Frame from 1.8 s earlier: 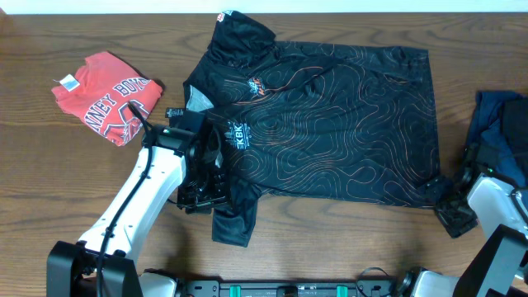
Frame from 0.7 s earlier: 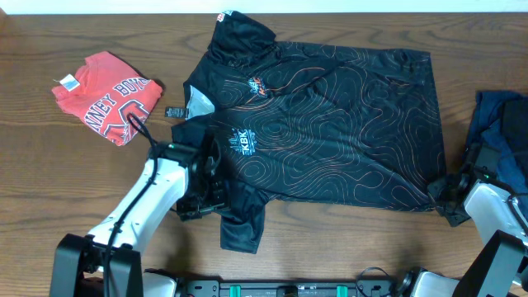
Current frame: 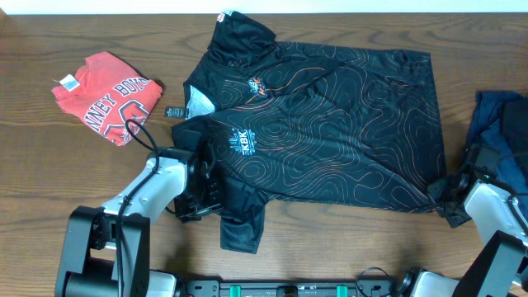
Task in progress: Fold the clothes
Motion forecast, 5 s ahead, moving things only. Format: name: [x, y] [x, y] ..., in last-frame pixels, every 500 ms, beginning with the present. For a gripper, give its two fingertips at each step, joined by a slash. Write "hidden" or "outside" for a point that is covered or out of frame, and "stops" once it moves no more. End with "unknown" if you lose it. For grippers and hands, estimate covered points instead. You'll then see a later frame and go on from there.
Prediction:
black patterned jersey: [315, 127] [315, 127] [313, 134] [309, 142] [308, 132] [307, 122] [307, 116] [307, 113] stops
robot's left gripper: [202, 218]/[223, 212] [212, 206]/[213, 205] [203, 215]/[204, 215] [199, 217]/[199, 217] [195, 214]/[196, 214] [200, 205]/[201, 204] [204, 155]/[205, 155] [205, 121]/[205, 121] stops
robot's right gripper: [441, 207]/[441, 207] [441, 208]/[441, 208] [440, 214]/[440, 214] [444, 222]/[444, 222] [468, 203]/[468, 203] [471, 200]/[471, 200] [472, 163]/[472, 163] [451, 142]/[451, 142] [456, 132]/[456, 132] [451, 128]/[451, 128] [446, 129]/[446, 129]

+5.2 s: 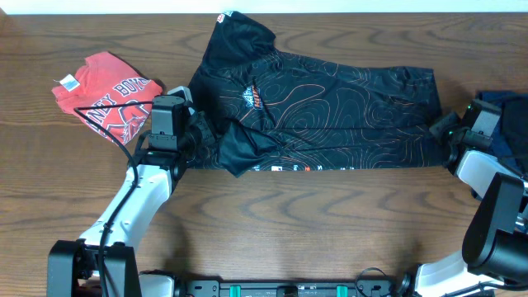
robot's left gripper: [206, 120]/[207, 120] [202, 126]/[211, 123] [216, 128]/[227, 126] [226, 129]/[235, 128] [228, 118]/[229, 118] [213, 98]/[215, 98] [209, 114]/[213, 112] [199, 124]/[206, 121] [194, 132]/[202, 128] [197, 135]/[197, 134] [178, 125]/[179, 125]
robot's right gripper: [442, 119]/[450, 128] [448, 115]/[458, 129] [445, 152]/[447, 155] [437, 162]/[439, 164] stops

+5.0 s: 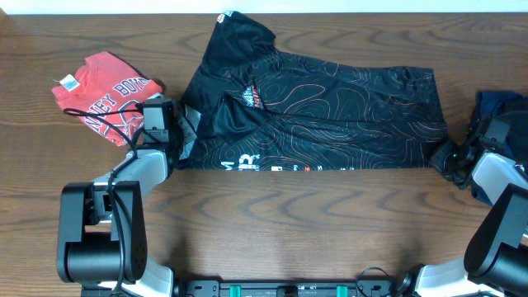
black patterned jersey: [307, 111] [307, 111] [307, 111] [307, 111] [307, 111] [306, 111] [305, 113] [299, 124] [294, 131] [290, 134] [290, 134]
robot's left gripper: [178, 125]/[179, 125] [190, 139]/[200, 134] [192, 131]/[198, 128] [194, 138]/[200, 135] [197, 134]/[198, 134] [183, 130]/[184, 129] [185, 146]/[185, 145] [180, 171]/[181, 170] [159, 187]/[174, 178] [167, 163]/[185, 154] [178, 163]/[197, 155]
robot's right gripper: [440, 164]/[441, 165] [440, 164]/[441, 165] [440, 165]/[441, 165] [440, 165]/[441, 165] [440, 165]/[441, 165] [440, 165]/[441, 165] [440, 167]/[441, 167] [444, 184]/[444, 184] [457, 177]/[461, 181] [439, 153]/[446, 159] [424, 151]/[432, 157]

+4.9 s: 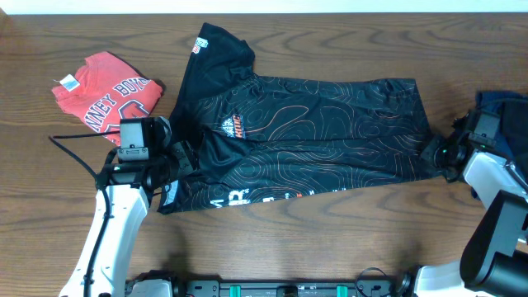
black patterned jersey: [290, 134] [290, 134] [290, 134] [290, 134] [290, 134] [291, 134] [295, 139] [301, 147] stops
robot's left gripper: [178, 163]/[197, 155] [178, 163]/[197, 155] [178, 163]/[197, 155] [178, 163]/[197, 155] [178, 163]/[197, 155] [178, 164]/[197, 156] [178, 164]/[197, 156] [178, 163]/[197, 155] [188, 149]/[209, 144] stops
robot's right gripper: [424, 151]/[433, 157] [428, 138]/[428, 138] [422, 127]/[429, 132] [422, 138]/[430, 145] [439, 165]/[450, 174] [440, 168]/[444, 172] [441, 178]/[441, 178] [451, 208]/[452, 209] [458, 145]/[473, 161] [430, 136]/[444, 147] [423, 136]/[434, 145]

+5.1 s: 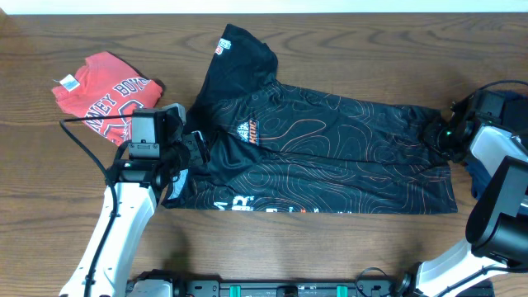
black patterned jersey: [303, 148] [303, 148] [303, 149] [303, 151] [303, 151] [303, 152] [303, 152] [302, 152] [302, 156] [303, 165] [305, 172]
robot's left gripper: [189, 147]/[209, 142] [189, 146]/[209, 142] [190, 146]/[209, 142] [202, 97]/[221, 95] [213, 65]/[238, 62] [202, 60]/[226, 58] [220, 62]/[240, 62] [230, 64]/[231, 64] [208, 63]/[208, 63] [194, 93]/[195, 93] [186, 130]/[187, 130]
robot's right gripper: [422, 136]/[432, 143] [425, 139]/[428, 141] [425, 144]/[425, 144] [433, 151]/[433, 151] [434, 152]/[434, 152] [433, 152]/[433, 152] [434, 152]/[434, 152] [434, 152]/[434, 152] [443, 134]/[443, 134] [435, 150]/[435, 150] [451, 163]/[451, 163]

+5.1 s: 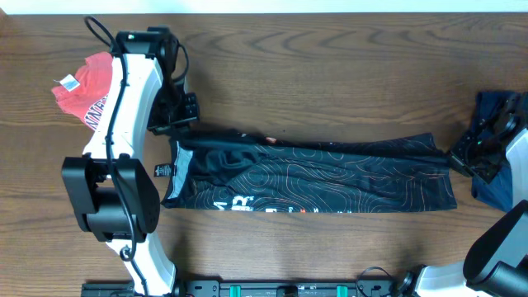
robot's left gripper: [186, 137]/[187, 136] [190, 169]/[191, 169] [195, 175]/[196, 175] [194, 179]/[195, 179] [187, 182]/[201, 179] [189, 175]/[202, 173] [194, 167]/[207, 165] [194, 167]/[207, 164] [195, 166]/[208, 163] stops
robot's right gripper: [452, 165]/[452, 165] [458, 169]/[458, 169] [461, 173]/[461, 173] [461, 174]/[461, 174] [461, 173]/[465, 177] [457, 162]/[474, 176] [438, 163]/[460, 178] [432, 169]/[453, 183] [441, 175]/[441, 175] [456, 157]/[456, 157] [411, 144]/[411, 144]

